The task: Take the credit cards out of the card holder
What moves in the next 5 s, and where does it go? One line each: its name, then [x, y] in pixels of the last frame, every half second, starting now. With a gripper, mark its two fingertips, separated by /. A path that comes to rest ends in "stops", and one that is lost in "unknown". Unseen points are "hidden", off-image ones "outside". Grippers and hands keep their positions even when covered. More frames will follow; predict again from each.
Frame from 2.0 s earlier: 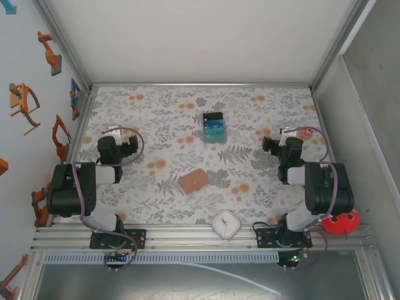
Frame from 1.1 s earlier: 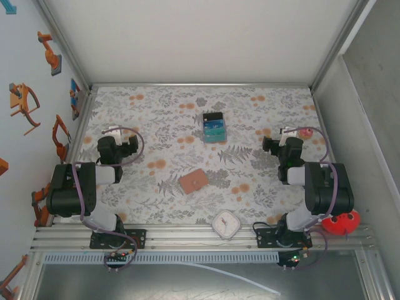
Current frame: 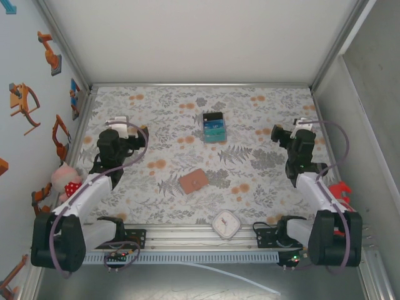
pink leather card holder: [194, 181] [194, 181] [194, 181] [194, 181] [194, 181] [194, 181] [193, 176] [193, 170] [197, 165] [198, 166] [195, 173]
robot's left gripper: [121, 127]/[144, 128] [162, 155]/[181, 164] [184, 169]/[198, 186] [185, 174]/[198, 191] [181, 177]/[195, 192] [181, 178]/[193, 190] [182, 171]/[194, 180] [183, 168]/[194, 175] [186, 164]/[197, 170] [196, 156]/[205, 163] [186, 156]/[202, 164]
robot's right gripper: [279, 126]/[302, 132] [277, 137]/[299, 145] [272, 144]/[294, 152] [272, 145]/[293, 153] [271, 145]/[293, 153] [270, 145]/[291, 153] [249, 149]/[264, 156] [235, 150]/[248, 158] [227, 153]/[237, 163] [212, 150]/[220, 160] [218, 146]/[230, 153]

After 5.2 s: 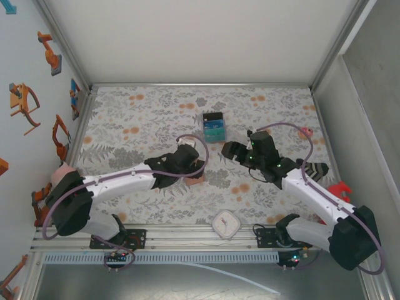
pink leather card holder: [193, 176] [193, 176] [191, 176] [186, 176] [184, 175] [184, 175] hidden [195, 168] [206, 176] [211, 175] [212, 165]
robot's left gripper: [180, 158]/[200, 164] [183, 168]/[203, 172] [182, 168]/[202, 172] [173, 169]/[193, 175] [178, 168]/[194, 175] [180, 170]/[188, 174] [180, 164]/[183, 165] [192, 168]/[194, 170] [202, 176]/[203, 177] [206, 176]/[207, 178] [198, 153]/[208, 167]
robot's right gripper: [224, 149]/[238, 155] [227, 151]/[243, 157] [228, 151]/[244, 156] [227, 151]/[244, 156] [229, 149]/[246, 154] [230, 149]/[247, 154] [228, 149]/[245, 152] [216, 159]/[225, 151] [214, 175]/[216, 162] [213, 173]/[214, 166] [215, 159]/[216, 158]

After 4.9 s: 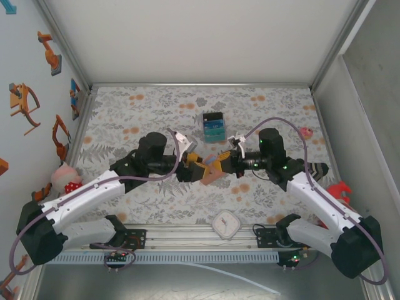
pink leather card holder: [212, 170] [214, 147] [209, 132] [208, 129] [207, 128] [206, 130] [201, 142] [200, 162] [203, 166] [202, 163] [199, 155]
robot's left gripper: [202, 161]/[208, 171] [179, 146]/[197, 155] [193, 145]/[205, 147] [202, 140]/[209, 142] [198, 133]/[205, 137] [200, 129]/[201, 130] [193, 131]/[194, 132] [194, 160]/[196, 162] [197, 159]/[198, 161] [193, 149]/[199, 157] [173, 152]/[183, 159]
robot's right gripper: [214, 163]/[214, 162] [221, 142]/[222, 141] [217, 126]/[217, 127] [217, 123]/[217, 123] [217, 123]/[217, 124] [216, 125]/[216, 126] [224, 135]/[234, 131] [213, 160]/[220, 148] [203, 173]/[206, 163] [204, 168]/[205, 166] [203, 157]/[204, 155]

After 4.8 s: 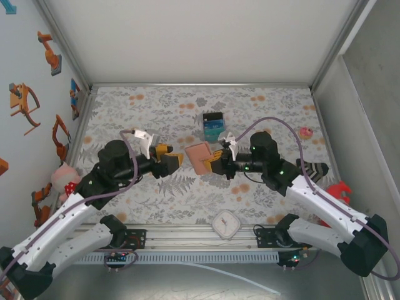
pink leather card holder: [201, 157] [197, 150] [196, 149] [188, 147] [187, 147] [189, 146] [190, 146] [190, 146] [189, 146] [190, 149] [193, 153]
robot's left gripper: [173, 148]/[182, 157] [184, 152]/[191, 159] [192, 154]/[192, 155] [183, 152]/[184, 153] [185, 152]/[186, 153] [186, 152]/[187, 153] [187, 152]/[188, 153] [187, 152]/[188, 153] [186, 152]/[187, 152] [185, 152]/[186, 153] [189, 160]/[190, 161]
robot's right gripper: [205, 162]/[206, 161] [201, 153]/[202, 152] [200, 153]/[200, 151] [208, 149]/[214, 146] [200, 149]/[205, 147] [190, 147]/[197, 145] [189, 147]/[196, 145] [191, 147]/[196, 146] [195, 146]/[195, 146] [208, 148]/[208, 148] [210, 153]/[217, 149]

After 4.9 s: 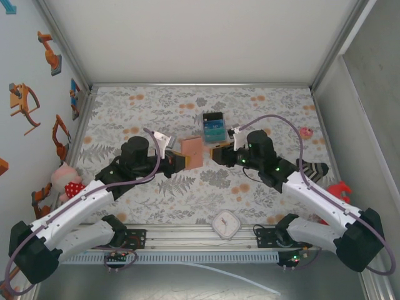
pink leather card holder: [192, 153] [195, 154] [198, 155] [200, 156] [200, 155] [202, 155] [205, 156] [207, 153] [209, 150] stops
robot's left gripper: [188, 159]/[189, 159] [194, 162]/[194, 163] [195, 162]/[195, 163] [194, 163]/[194, 164] [196, 162]/[196, 163] [197, 162]/[197, 163] [197, 156]/[201, 165] [204, 157]/[211, 167] [201, 154]/[204, 157] [200, 155]/[201, 155] [201, 155]/[201, 155]
robot's right gripper: [210, 151]/[216, 149] [211, 160]/[216, 153] [211, 161]/[213, 156] [213, 159]/[215, 154] [210, 159]/[212, 153] [210, 157]/[211, 156] [215, 157]/[215, 157] [221, 153]/[222, 152] [223, 151]/[224, 151] [220, 153]/[221, 153] [213, 156]/[221, 150]

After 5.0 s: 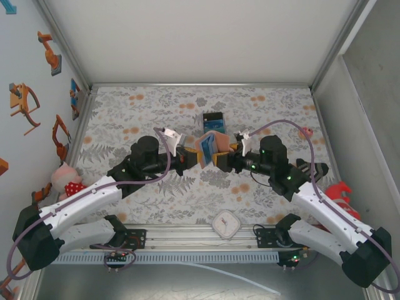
pink leather card holder: [211, 149] [211, 149] [211, 149] [210, 150] [208, 157] [204, 157] [206, 164] [208, 170] [213, 175] [215, 179] [214, 180]
robot's left gripper: [201, 155]/[201, 155] [203, 155]/[203, 155] [200, 152]/[206, 158] [202, 156]/[202, 156] [195, 162]/[195, 163] [190, 160]/[190, 160] [194, 166]/[195, 166] [195, 171]/[196, 171] [201, 177]/[201, 177] [203, 180]/[203, 180] [196, 179]/[202, 178]
robot's right gripper: [213, 156]/[221, 150] [214, 154]/[219, 151] [217, 152]/[218, 151] [218, 153]/[221, 152] [241, 146]/[250, 145] [242, 151]/[253, 149] [240, 154]/[251, 152] [237, 150]/[247, 149] [228, 158]/[235, 157] [217, 169]/[221, 169] [217, 175]/[219, 176]

